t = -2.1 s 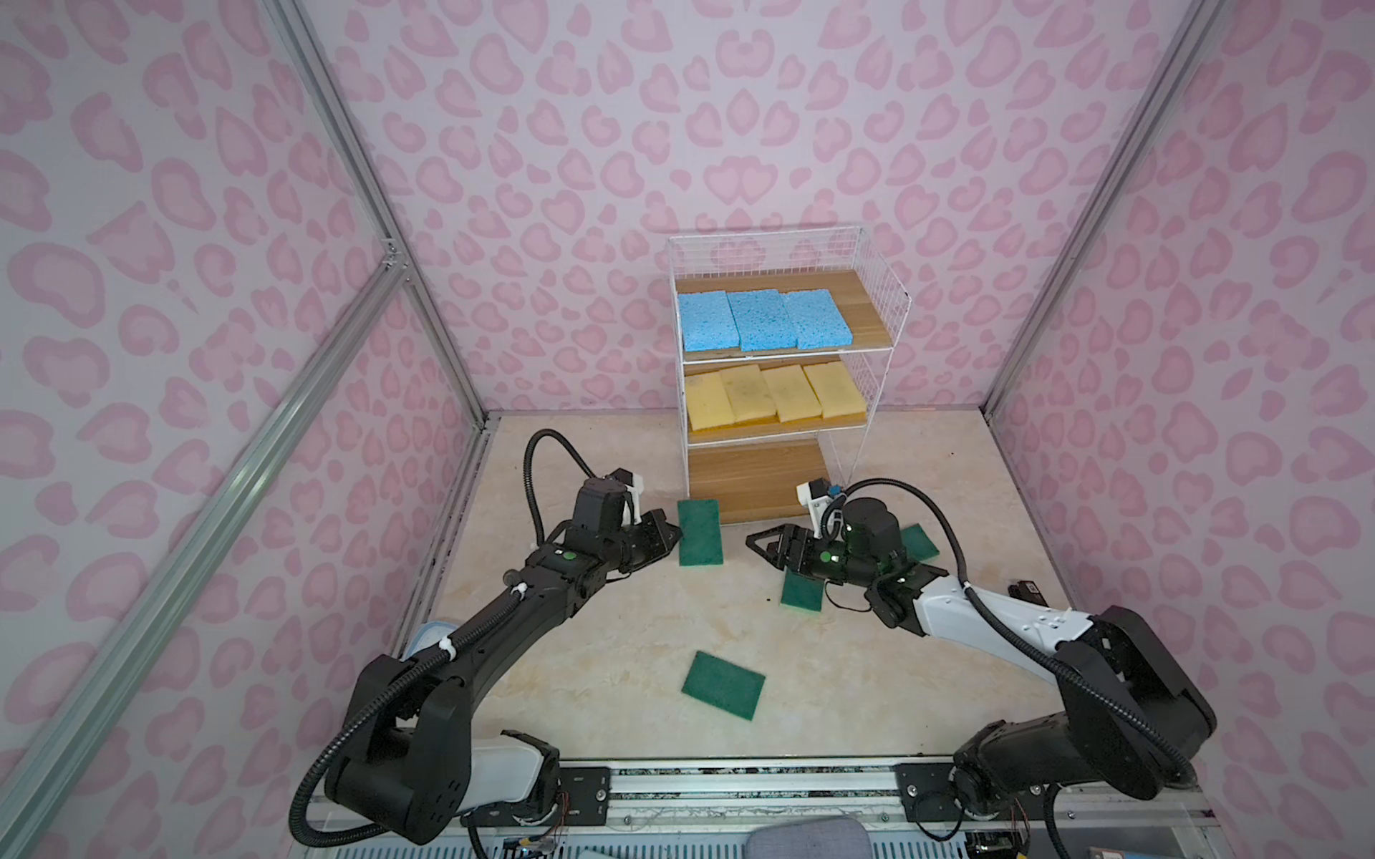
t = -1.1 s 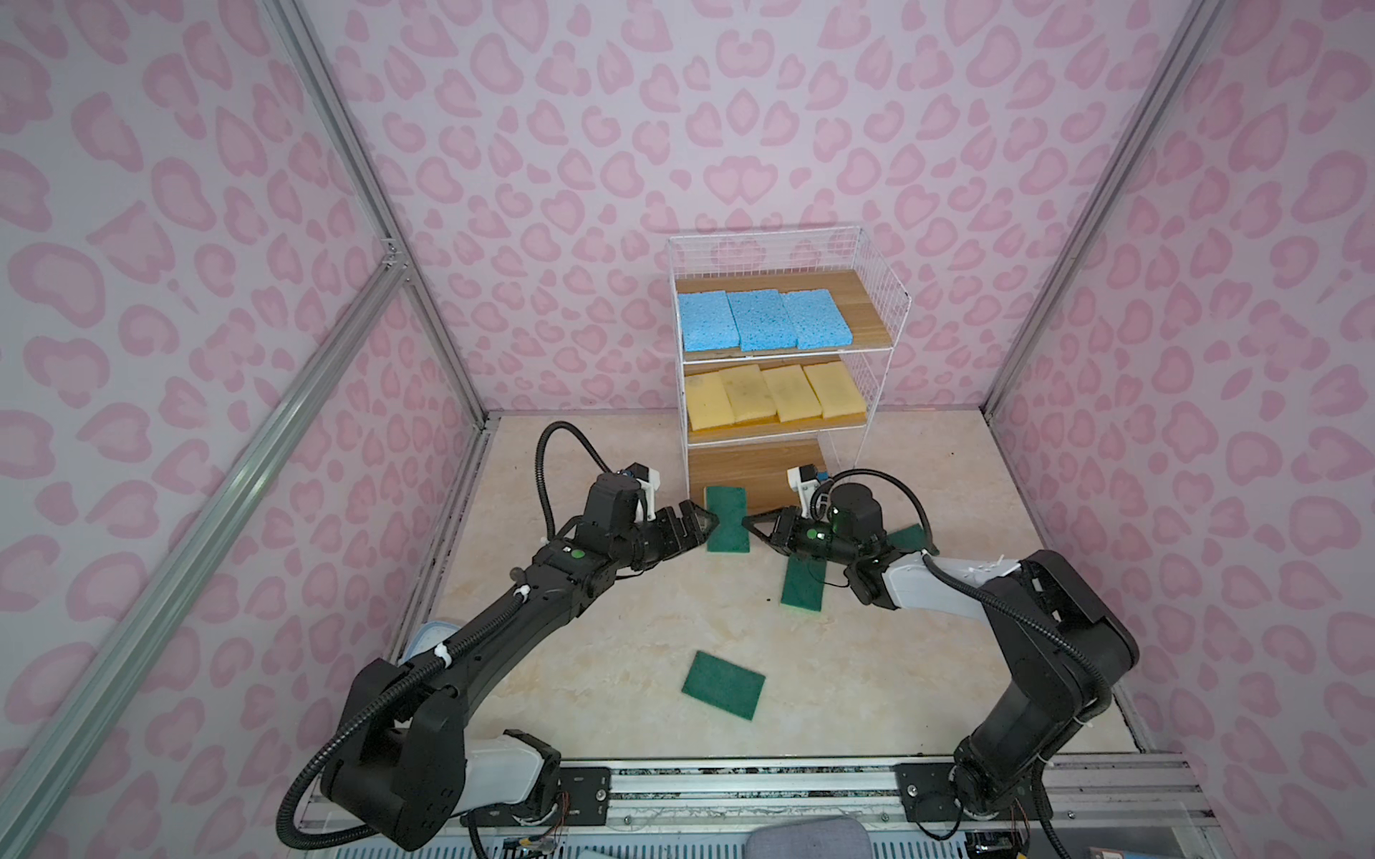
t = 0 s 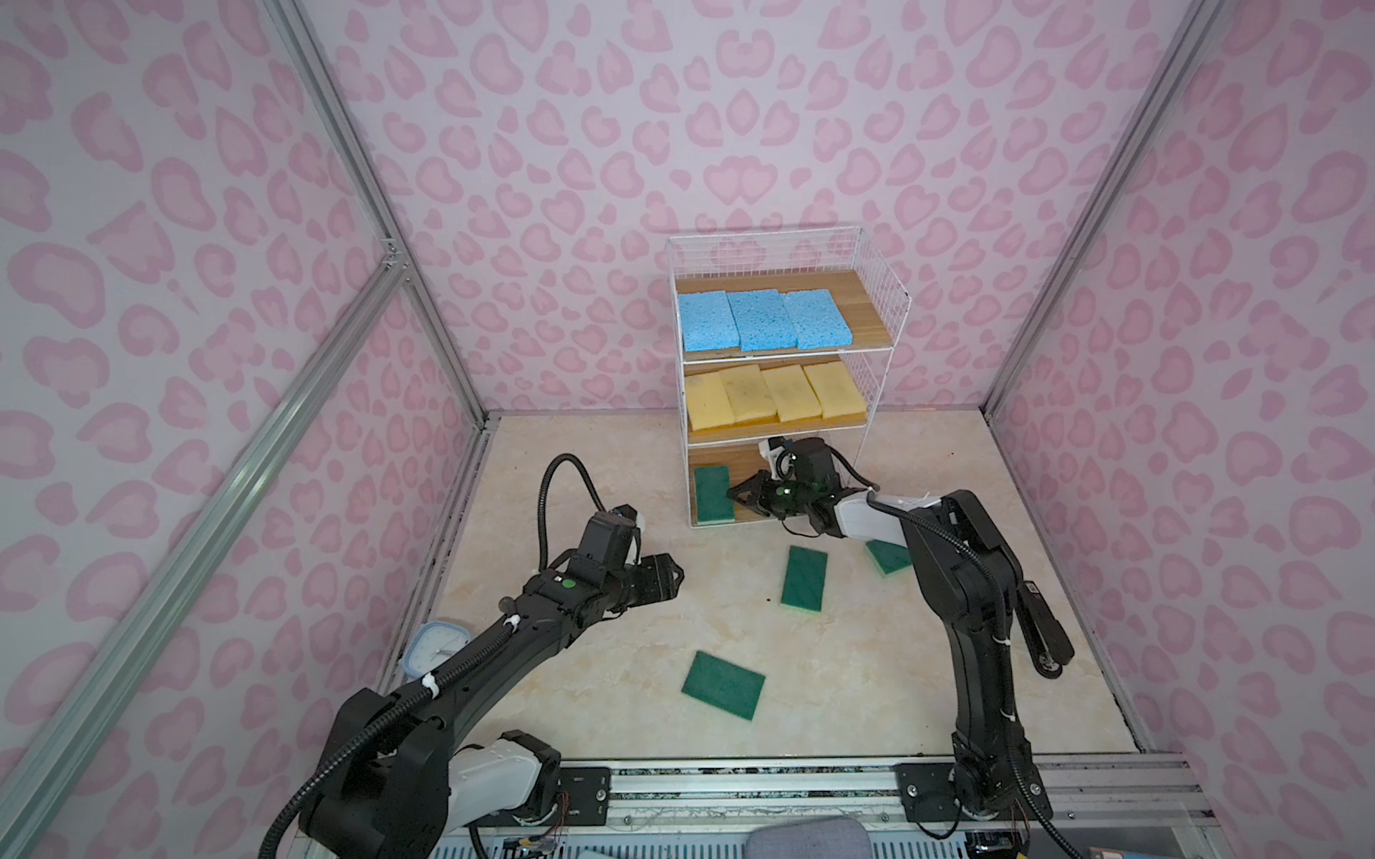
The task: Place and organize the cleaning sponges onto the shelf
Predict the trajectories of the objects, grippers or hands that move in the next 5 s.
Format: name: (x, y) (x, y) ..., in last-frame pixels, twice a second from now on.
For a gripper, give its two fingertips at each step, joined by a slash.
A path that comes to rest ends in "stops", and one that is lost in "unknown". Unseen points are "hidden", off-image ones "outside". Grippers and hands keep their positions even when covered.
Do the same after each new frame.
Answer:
green sponge: (724, 685) (724, 685) (724, 685) (724, 685) (724, 685) (724, 685) (729, 676) (752, 628) (760, 594) (759, 583) (762, 543)
robot's left gripper: (651, 582)/(683, 575) (667, 608)/(693, 605) (677, 624)/(701, 623) (686, 641)/(709, 641) (674, 643)/(704, 644) (671, 664)/(695, 665) (700, 670)/(701, 670) (727, 614)/(729, 614) (735, 569)/(736, 569) (721, 563)/(743, 567) (664, 563)/(699, 564)
robot's right gripper: (728, 492)/(730, 493) (722, 484)/(724, 485) (718, 481)/(730, 489) (724, 493)/(737, 501) (726, 507)/(740, 515) (732, 518)/(745, 524) (744, 527)/(758, 532) (766, 542)/(784, 546) (767, 572)/(782, 572) (769, 567)/(772, 568) (782, 531)/(784, 533)

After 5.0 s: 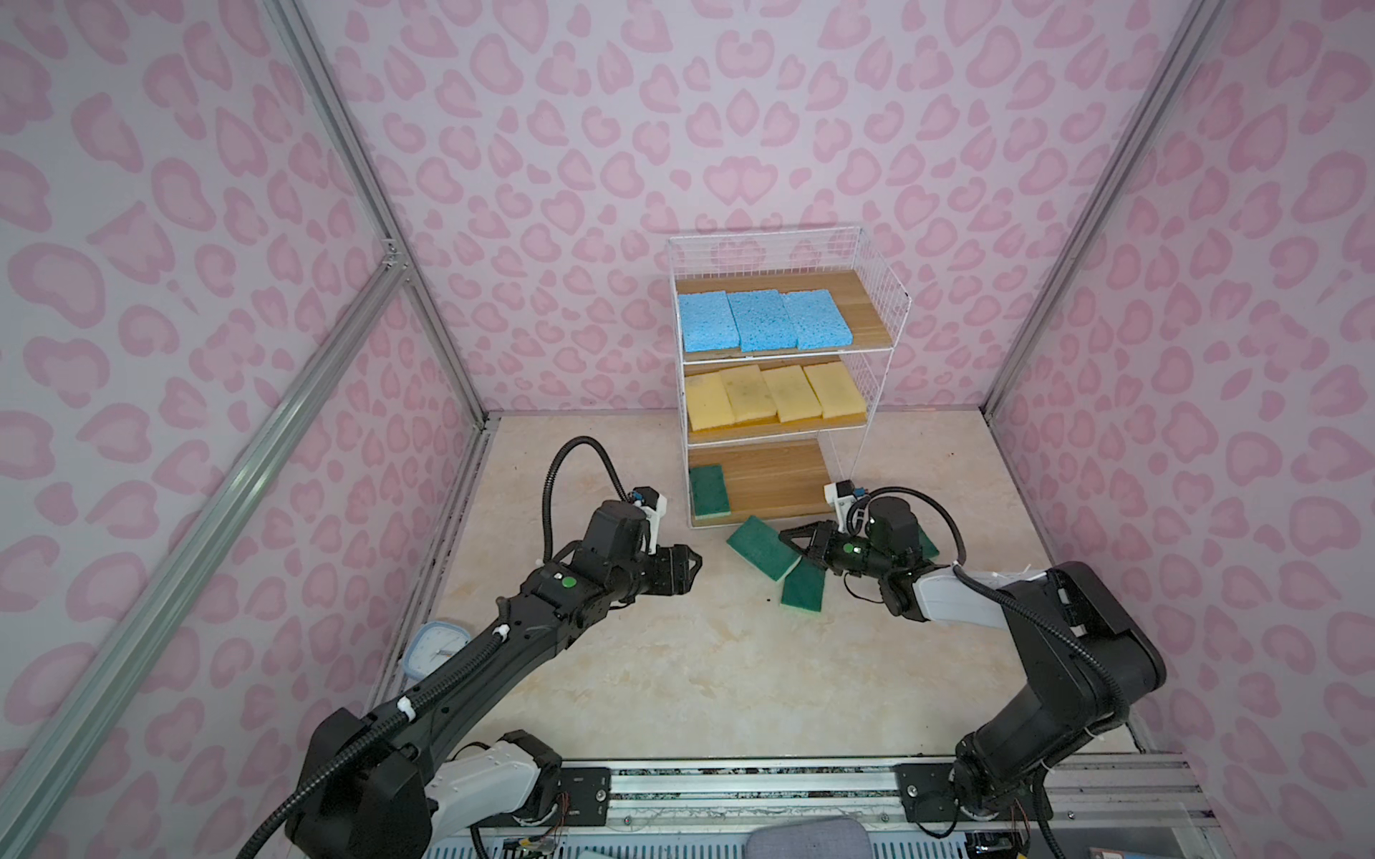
green sponge: (763, 548) (758, 501) (749, 485) stops
robot's left gripper: (666, 560)/(701, 562) (644, 589)/(679, 589) (643, 602)/(676, 603) (644, 604)/(677, 604) (645, 605)/(678, 605) (645, 605)/(679, 604) (676, 607)/(707, 609) (736, 571)/(768, 573) (774, 566)/(799, 566) (792, 573)/(796, 573) (791, 555)/(792, 555)
robot's right gripper: (781, 534)/(783, 536) (777, 494)/(779, 496) (768, 478)/(770, 481) (764, 476)/(766, 479) (754, 482)/(758, 487) (756, 472)/(770, 485) (765, 482)/(781, 493) (840, 511)/(854, 523) (881, 552)/(896, 566) (872, 561)/(887, 575) (837, 568)/(853, 581)

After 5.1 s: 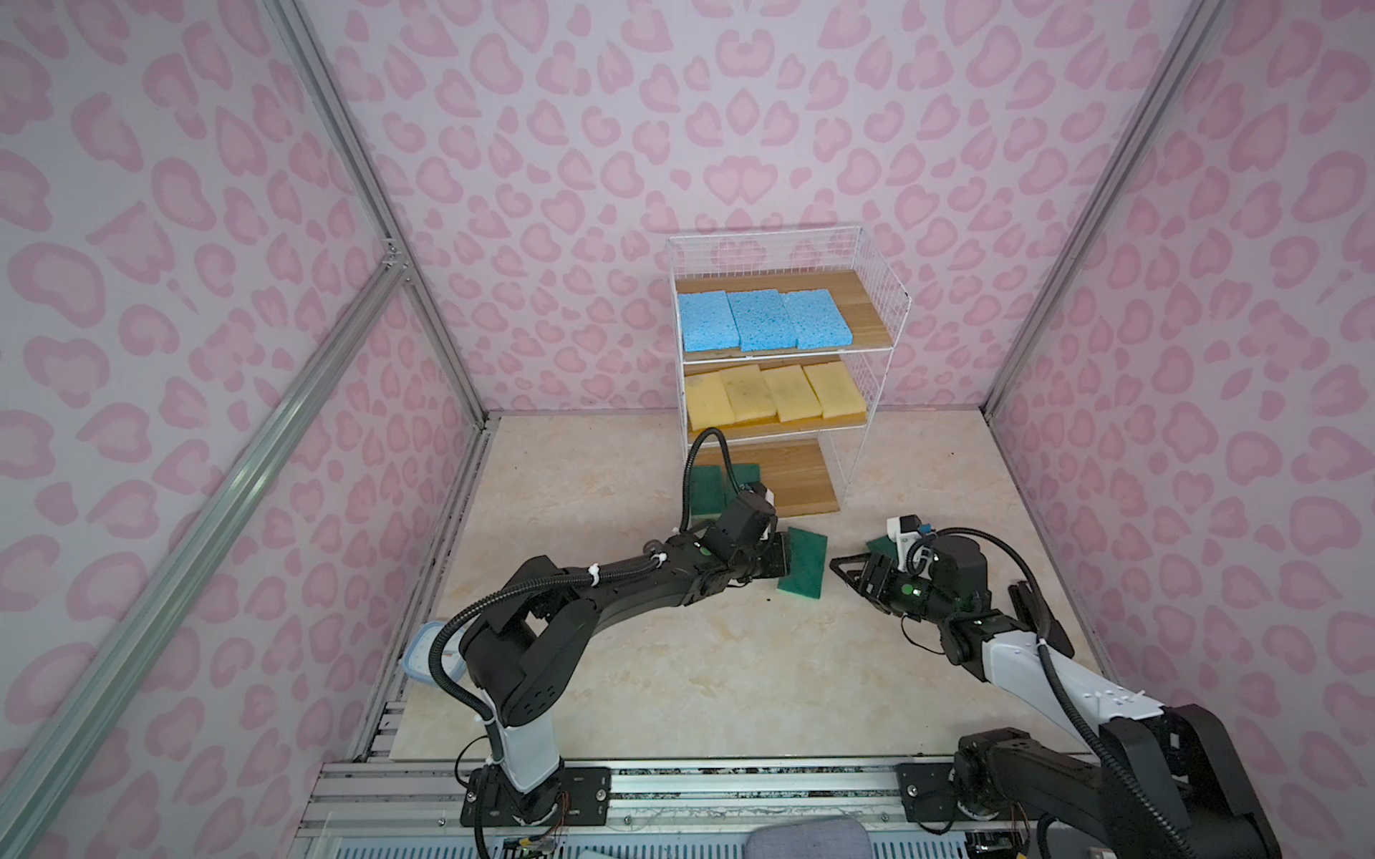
green sponge: (804, 563) (808, 554) (799, 530) (788, 512) (788, 517) (788, 519) (786, 518) (784, 507) stops
robot's left gripper: (790, 555)/(792, 555) (795, 548)/(796, 548) (746, 545)/(788, 538) (684, 577)/(731, 575) (672, 581)/(720, 579) (672, 582)/(720, 580) (666, 587)/(714, 585) stops
robot's right gripper: (831, 564)/(845, 575) (822, 549)/(825, 553) (818, 524)/(820, 525) (795, 505)/(799, 508) (788, 498)/(806, 509) (798, 530)/(816, 544) (788, 540)/(796, 555) (795, 533)/(797, 537) (810, 519)/(811, 520) (807, 511)/(813, 525) (798, 517)/(805, 532)

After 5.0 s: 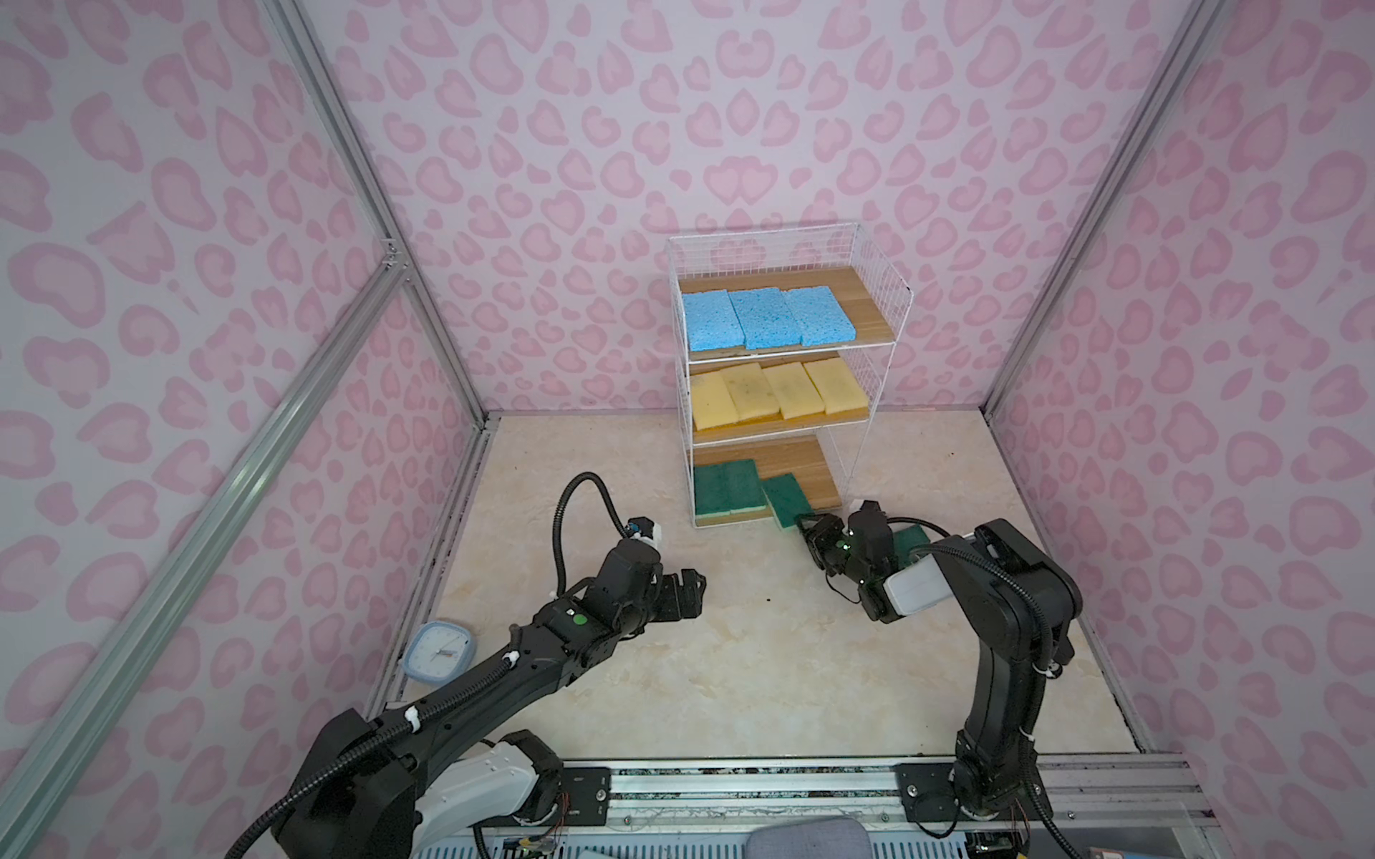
green sponge: (902, 548) (902, 548) (902, 548) hidden (902, 548) (902, 548) (889, 550) (873, 554) (853, 558) (824, 567) (812, 571)
robot's left gripper: (656, 584)/(704, 581) (649, 588)/(697, 585) (645, 590)/(693, 587) (641, 592)/(689, 588) (639, 593)/(688, 589) (640, 594)/(689, 591) (672, 585)/(722, 587) (685, 578)/(735, 579) (686, 579)/(734, 579) (732, 576)/(751, 577) (779, 571)/(803, 571)
robot's right gripper: (798, 517)/(805, 532) (806, 519)/(807, 522) (804, 495)/(804, 496) (797, 494)/(798, 495) (783, 496)/(785, 501) (783, 488)/(793, 507) (849, 500)/(862, 518) (881, 534)/(895, 551) (812, 550)/(828, 561) (833, 538)/(847, 549) (863, 573)/(875, 587)

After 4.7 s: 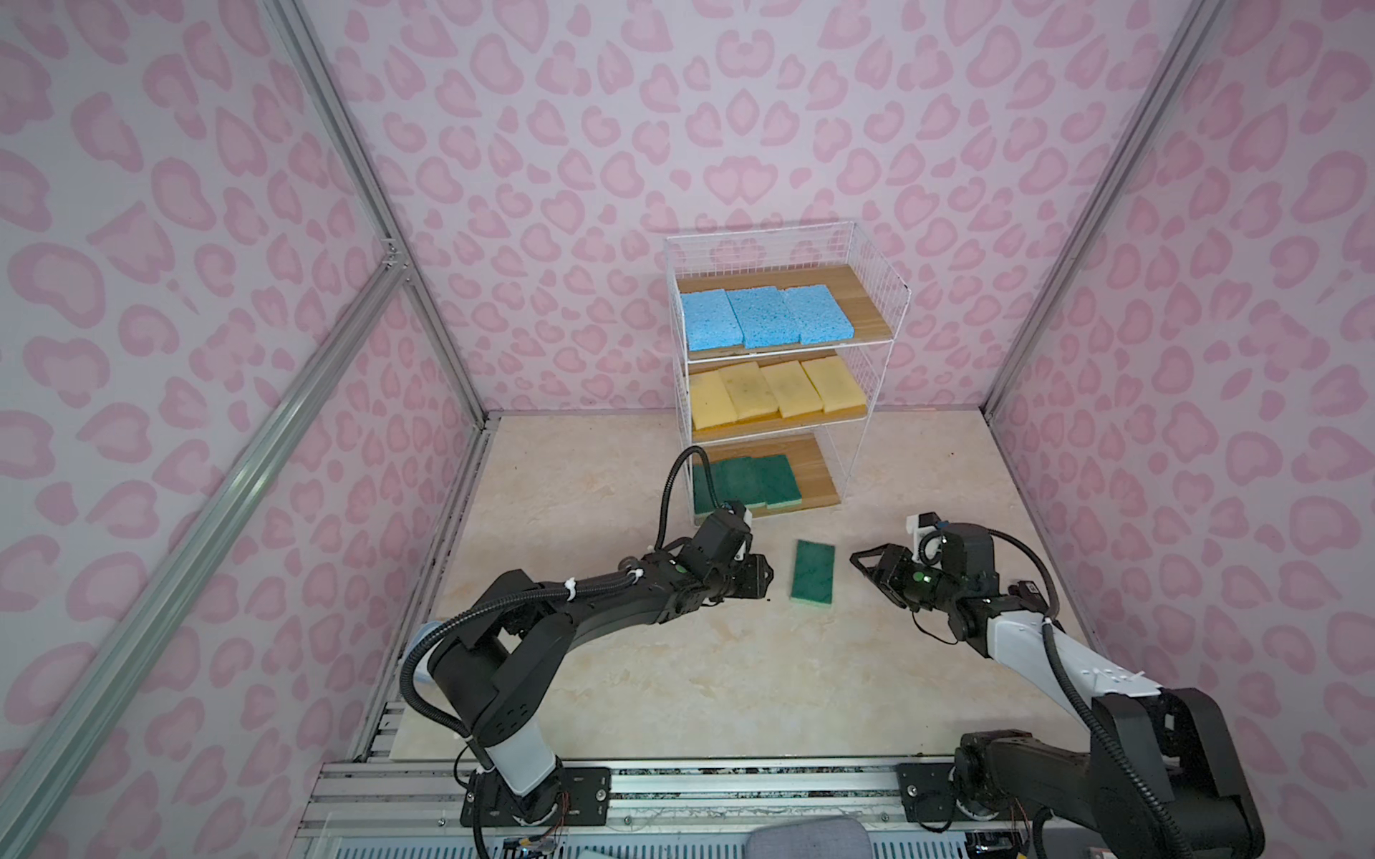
green sponge: (812, 571) (812, 571) (821, 571) (817, 541) (824, 510) (829, 499) (829, 494) stops
robot's left gripper: (752, 574)/(774, 575) (785, 575)/(809, 575) (809, 576)/(809, 576) (804, 541)/(805, 540) (817, 512)/(818, 511) (822, 503)/(823, 503) (821, 504)/(822, 503) (816, 499)/(817, 498) stops
robot's right gripper: (852, 558)/(865, 571) (867, 576)/(878, 590) (869, 578)/(880, 592) (876, 578)/(883, 596) (890, 564)/(892, 581) (869, 527)/(871, 539) (849, 507)/(851, 523) (838, 502)/(839, 519) (833, 509)/(834, 527) (831, 514)/(833, 529) (841, 504)/(841, 515)

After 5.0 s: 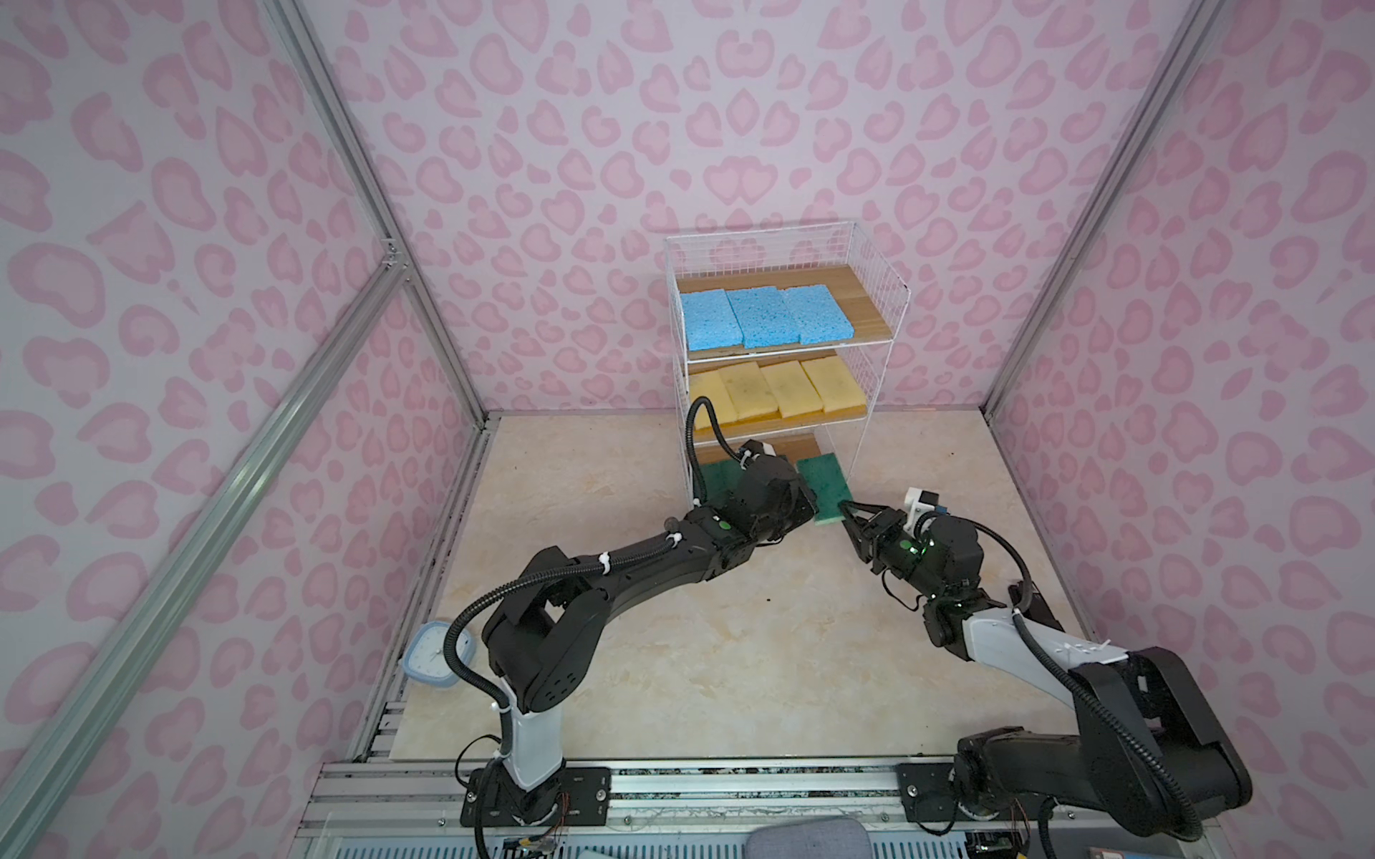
robot's left gripper: (814, 495)/(815, 494) (809, 502)/(826, 492) (759, 553)/(802, 541) (721, 576)/(769, 573) stops
robot's right gripper: (841, 504)/(841, 515) (843, 509)/(843, 511) (848, 516)/(848, 518) (836, 487)/(835, 489) (829, 482)/(829, 484) (831, 482)/(831, 495) (827, 491)/(828, 512) (825, 510)/(826, 520) (821, 518)/(822, 519) (820, 508)/(820, 509) (823, 500)/(823, 505)

